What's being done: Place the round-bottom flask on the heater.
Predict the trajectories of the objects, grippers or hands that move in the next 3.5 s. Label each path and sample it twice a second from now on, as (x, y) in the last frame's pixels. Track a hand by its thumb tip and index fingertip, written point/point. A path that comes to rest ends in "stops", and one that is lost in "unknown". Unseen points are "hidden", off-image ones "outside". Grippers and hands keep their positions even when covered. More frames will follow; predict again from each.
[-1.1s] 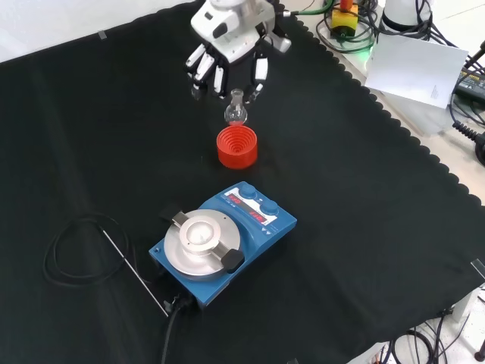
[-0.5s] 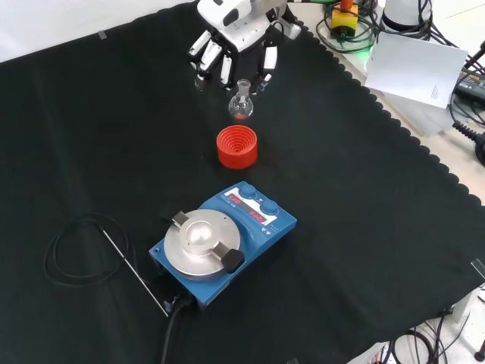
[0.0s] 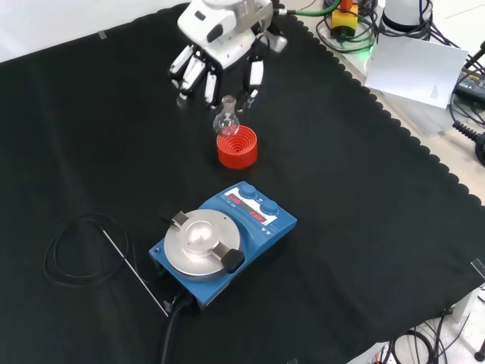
clear round-bottom flask: (227, 119) (227, 149) (228, 180) (224, 197) (214, 206) (203, 214) (199, 219) (199, 223)
five-fingered robot hand: (239, 110)/(217, 108) (240, 140)/(218, 141) (241, 169)/(219, 174) (237, 186)/(216, 193) (227, 194)/(206, 203) (216, 202)/(193, 211) (211, 205)/(188, 215) (210, 207)/(187, 218)

